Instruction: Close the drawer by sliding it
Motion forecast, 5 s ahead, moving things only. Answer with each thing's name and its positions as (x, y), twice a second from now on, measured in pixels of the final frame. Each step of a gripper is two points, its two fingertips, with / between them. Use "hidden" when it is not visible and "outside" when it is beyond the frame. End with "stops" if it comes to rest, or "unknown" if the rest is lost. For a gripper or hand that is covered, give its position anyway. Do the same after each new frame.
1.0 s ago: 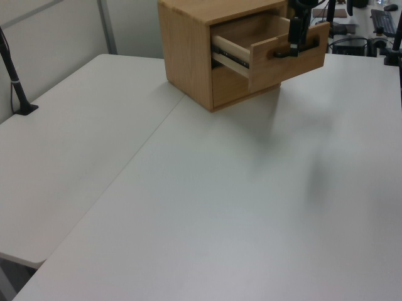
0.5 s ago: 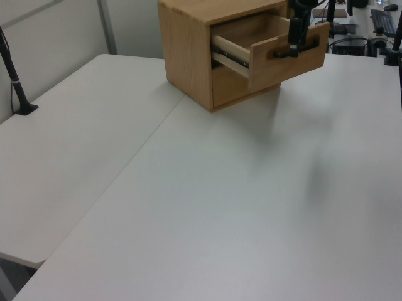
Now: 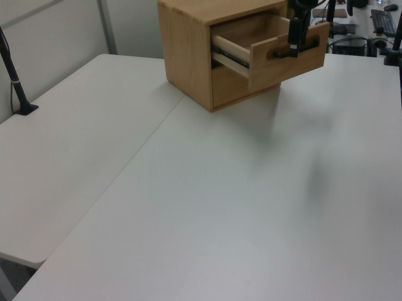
wooden drawer with black handle: (271, 50) (271, 50) (271, 50) (271, 50) (267, 47) (253, 40) (240, 34) stops
gripper: (301, 45)/(294, 57) (303, 44)/(295, 56) (310, 45)/(297, 54) (301, 56)/(295, 58) (289, 54)/(286, 55) (274, 45)/(272, 46) (257, 38)/(253, 39) (251, 41)/(248, 42) (260, 37)/(256, 38) (282, 34)/(275, 38) (295, 37)/(275, 48)

